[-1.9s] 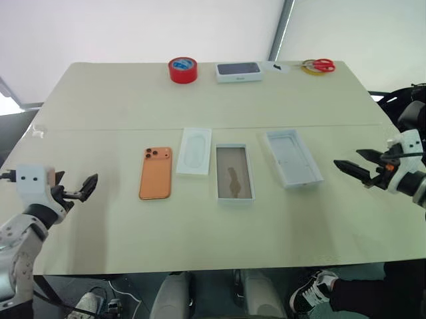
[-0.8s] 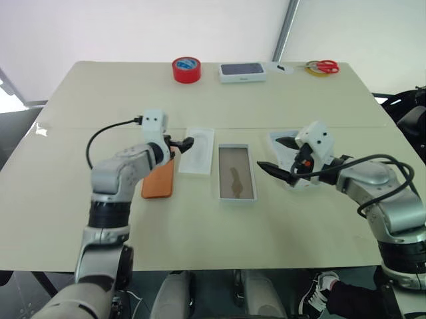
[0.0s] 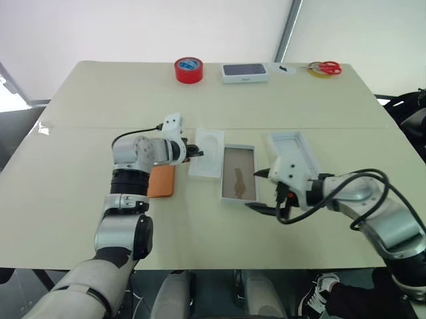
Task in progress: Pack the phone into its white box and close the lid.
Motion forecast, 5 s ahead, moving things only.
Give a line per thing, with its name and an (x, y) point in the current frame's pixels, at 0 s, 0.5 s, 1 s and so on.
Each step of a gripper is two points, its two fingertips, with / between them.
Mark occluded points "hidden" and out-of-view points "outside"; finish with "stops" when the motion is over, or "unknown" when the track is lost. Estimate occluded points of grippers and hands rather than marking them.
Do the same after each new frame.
white insert tray: (207, 154) (193, 142) (170, 132) (202, 158) (216, 166) (214, 167) (215, 167) (213, 166) stops
white box base: (240, 173) (241, 170) (218, 167) (217, 168) (217, 168) (214, 169) (213, 169) stops
left gripper: (203, 153)/(199, 152) (184, 140)/(182, 142) (159, 131)/(157, 134) (193, 154)/(193, 158) (206, 158)/(206, 164) (171, 148)/(157, 146) (164, 174)/(150, 165) (163, 178)/(149, 168) (171, 186)/(157, 173) (174, 190)/(160, 177) (172, 190)/(159, 178)
right gripper: (245, 204)/(254, 174) (236, 201)/(240, 192) (215, 198)/(218, 193) (238, 183)/(241, 163) (242, 181)/(246, 161) (227, 151)/(231, 145) (210, 153)/(213, 149) (202, 155)/(205, 151) (203, 155)/(205, 151) (205, 154)/(208, 150) (207, 157)/(209, 153)

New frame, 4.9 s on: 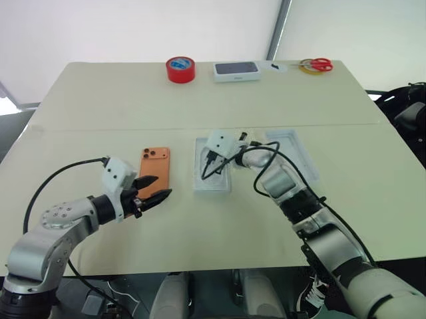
orange phone: (155, 173) (155, 173) (155, 173) (155, 173) (157, 173) (160, 171) (162, 169) (178, 159) (194, 149) (213, 159) (213, 163)
left gripper: (172, 189)/(158, 177) (175, 192)/(163, 179) (172, 189)/(161, 180) (166, 181)/(156, 180) (164, 175)/(154, 181) (166, 170)/(159, 176) (167, 165)/(162, 169) (178, 157)/(174, 161) (188, 148)/(185, 153) (209, 156)/(205, 161) (208, 148)/(196, 161)
right gripper: (207, 156)/(210, 152) (206, 161)/(208, 157) (196, 168)/(198, 163) (181, 176)/(182, 171) (170, 182)/(170, 177) (172, 183)/(172, 178) (173, 183)/(174, 179) (206, 167)/(207, 164) (239, 151)/(241, 149) (258, 155)/(260, 153) (256, 156)/(258, 154)

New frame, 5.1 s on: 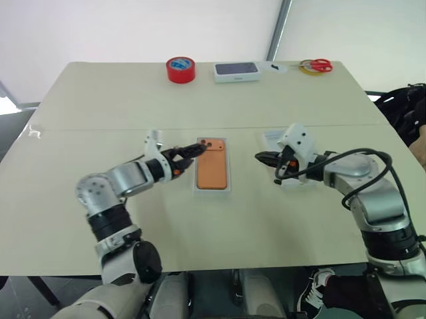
orange phone: (212, 164) (215, 164) (225, 165) (253, 174) (263, 178) (259, 179) (258, 179) (258, 179) (257, 179) stops
white box base: (212, 166) (215, 166) (225, 167) (253, 176) (263, 180) (260, 181) (259, 181) (258, 181) (258, 181) stops
white box lid with phone picture: (291, 158) (294, 158) (297, 159) (301, 161) (301, 161) (299, 160) (300, 159) (274, 163) (231, 169) (236, 172) (243, 180)
left gripper: (207, 146)/(194, 160) (174, 153)/(171, 157) (207, 164)/(204, 167) (235, 174)/(229, 173) (239, 175)/(233, 173) (221, 170)/(215, 164) (220, 181)/(215, 172) (212, 172)/(206, 163) (196, 152)/(189, 146) (223, 155)/(216, 148) (236, 156)/(229, 149)
right gripper: (255, 156)/(257, 154) (244, 164)/(246, 162) (238, 167)/(240, 164) (265, 174)/(267, 171) (277, 176)/(281, 171) (276, 172)/(288, 161) (279, 162)/(284, 158) (256, 161)/(259, 161) (217, 161)/(222, 165) (240, 145)/(244, 148) (277, 156)/(275, 149)

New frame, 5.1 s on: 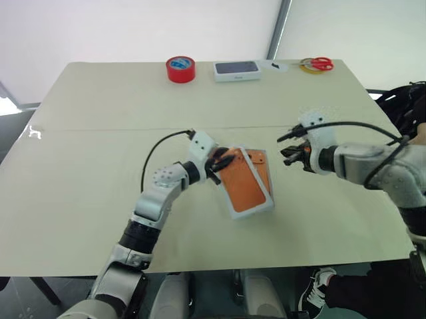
white box base: (255, 181) (258, 181) (259, 181) (259, 181) (261, 181) (261, 181) (260, 181) (264, 181) (266, 180) (268, 181) (270, 181)
white box lid with phone picture: (243, 182) (244, 183) (251, 177) (259, 175) (261, 176) (260, 176) (260, 177) (263, 176) (266, 176) (269, 177) (272, 178)
left gripper: (235, 156)/(228, 149) (222, 188)/(217, 180) (231, 181)/(225, 174) (238, 173)/(232, 166) (237, 172)/(232, 166) (230, 174)/(225, 167) (232, 178)/(228, 171) (241, 178)/(235, 171) (245, 176)/(239, 169) (248, 176)/(242, 169) (251, 175)/(245, 169)
right gripper: (284, 163)/(280, 152) (273, 164)/(274, 160) (268, 170)/(270, 167) (275, 173)/(277, 169) (278, 174)/(280, 170) (283, 168)/(285, 165) (285, 165)/(287, 163) (280, 168)/(282, 164) (282, 170)/(284, 167) (285, 173)/(287, 170) (288, 175)/(291, 173)

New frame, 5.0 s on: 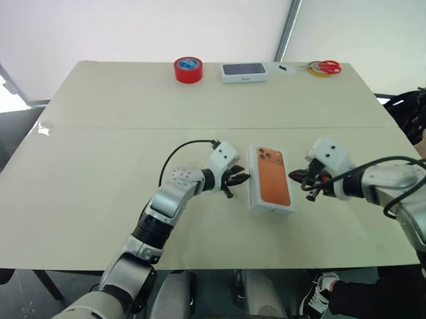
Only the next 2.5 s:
left gripper: (251, 175)/(245, 169) (235, 168)/(229, 162) (234, 168)/(228, 162) (238, 167)/(232, 161) (256, 167)/(252, 160) (207, 144)/(200, 139)
right gripper: (288, 175)/(291, 173) (283, 176)/(285, 173) (287, 178)/(289, 175) (282, 177)/(285, 174) (277, 195)/(280, 192) (301, 151)/(303, 149)

